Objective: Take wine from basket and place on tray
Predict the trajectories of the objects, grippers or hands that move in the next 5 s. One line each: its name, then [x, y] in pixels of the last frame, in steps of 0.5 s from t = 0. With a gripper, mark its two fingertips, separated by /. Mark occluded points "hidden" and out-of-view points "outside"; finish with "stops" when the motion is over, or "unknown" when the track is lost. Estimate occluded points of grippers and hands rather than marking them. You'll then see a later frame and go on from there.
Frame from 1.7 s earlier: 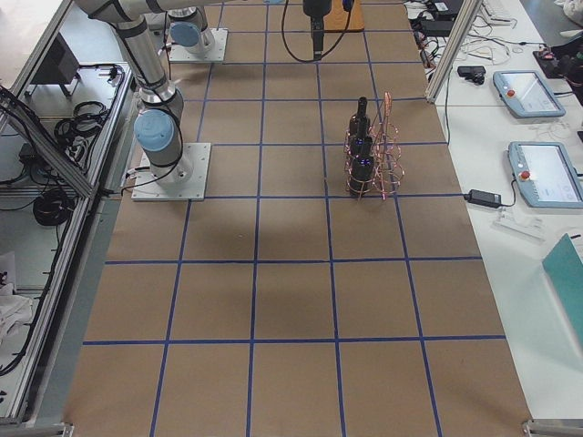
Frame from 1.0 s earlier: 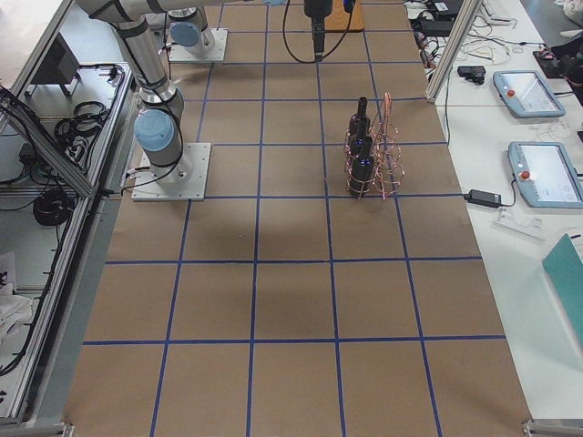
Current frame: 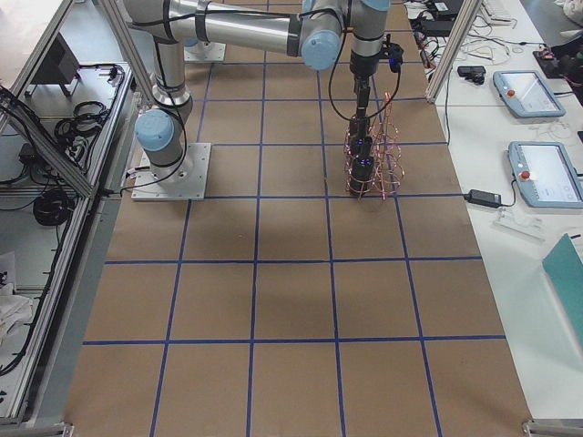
dark wine bottle: [361, 149] [361, 149] [361, 149] [361, 149] [361, 149] [361, 136] [349, 122] [330, 112] [311, 100] [294, 86] [287, 76]
robot's right gripper: [357, 91]/[359, 111] [363, 106]/[366, 126] [364, 114]/[367, 133] [363, 121]/[366, 134] [363, 125]/[365, 132] [367, 116]/[368, 123] [362, 96]/[363, 103] [339, 78]/[340, 85] [314, 70]/[313, 77] [299, 58]/[297, 64] [288, 47]/[286, 52]

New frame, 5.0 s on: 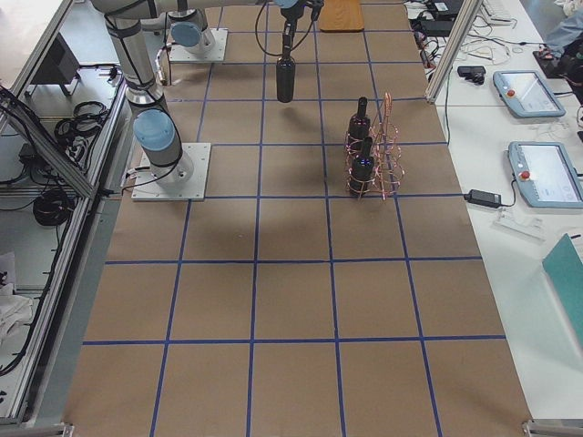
dark wine bottle: [286, 76] [280, 69] [274, 63] stops
robot's left gripper: outside outside outside outside outside outside outside outside outside outside outside/[287, 2]
robot's right gripper: [287, 47]/[285, 51] [277, 41]/[275, 46] [275, 37]/[273, 42] [273, 35]/[271, 40] [275, 35]/[272, 40] [275, 36]/[273, 41] [276, 36]/[273, 42] [277, 27]/[271, 41] [289, 23]/[284, 38] [301, 35]/[299, 52] [302, 44]/[300, 62]

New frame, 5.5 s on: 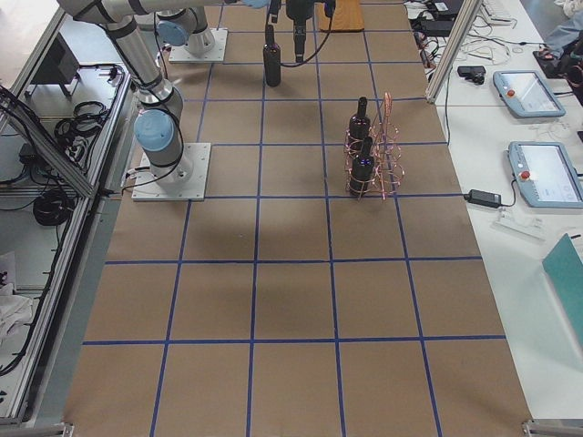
dark wine bottle: [272, 61] [272, 61] [272, 61] [272, 61] [271, 61] [275, 56] [293, 38] [312, 20] [323, 11] [335, 3] [340, 1]
robot's left gripper: [278, 7]/[275, 21] [275, 19]/[272, 33] [274, 25]/[272, 37] [273, 27]/[271, 37] [271, 29]/[269, 37] [268, 30]/[267, 35] [282, 9]/[281, 15] outside outside outside outside

